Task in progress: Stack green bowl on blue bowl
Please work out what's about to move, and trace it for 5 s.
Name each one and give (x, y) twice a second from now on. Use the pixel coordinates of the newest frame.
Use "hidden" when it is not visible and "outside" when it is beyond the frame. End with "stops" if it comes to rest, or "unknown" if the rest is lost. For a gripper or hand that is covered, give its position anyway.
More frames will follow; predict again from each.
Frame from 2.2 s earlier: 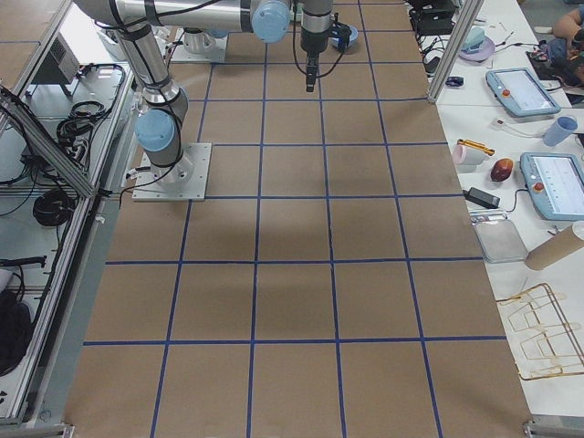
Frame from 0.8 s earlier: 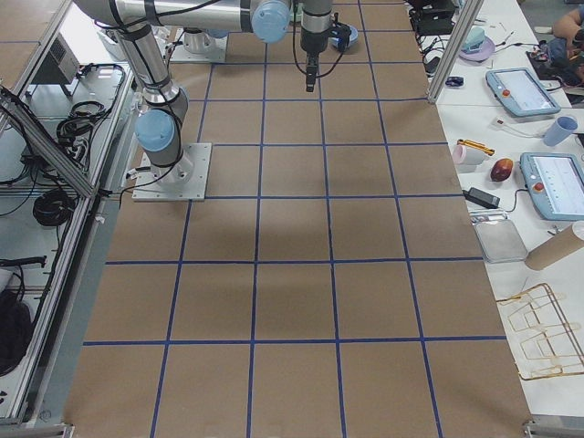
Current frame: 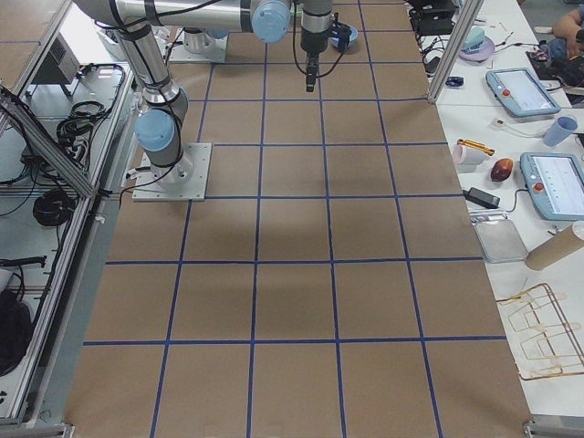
green bowl: (294, 3) (310, 2) (326, 1) (338, 3) (344, 10) (349, 17) (348, 23) (346, 30) stops

